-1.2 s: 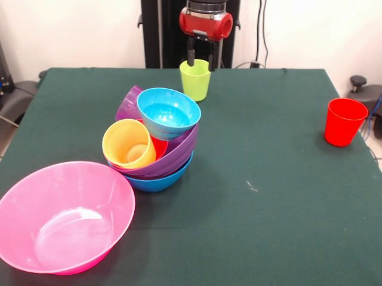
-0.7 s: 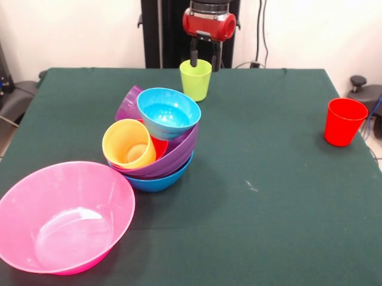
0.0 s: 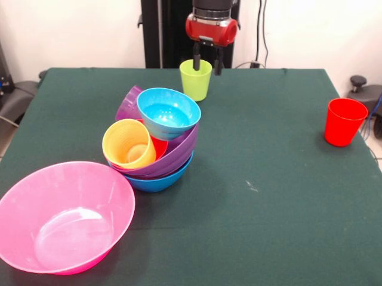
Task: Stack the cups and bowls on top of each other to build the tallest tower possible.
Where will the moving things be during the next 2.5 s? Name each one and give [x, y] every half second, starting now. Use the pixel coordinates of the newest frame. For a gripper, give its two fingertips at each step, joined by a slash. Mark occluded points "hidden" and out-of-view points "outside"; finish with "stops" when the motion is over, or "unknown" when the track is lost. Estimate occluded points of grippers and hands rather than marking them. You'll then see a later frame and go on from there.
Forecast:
light green cup: [195, 80] [195, 80] [195, 80] [191, 77] [188, 74] [187, 72]
gripper: [216, 74]/[200, 70] [220, 80]/[205, 76] [213, 81]/[199, 77] [209, 81]/[198, 77] [200, 78]/[200, 78] [199, 77]/[199, 77]

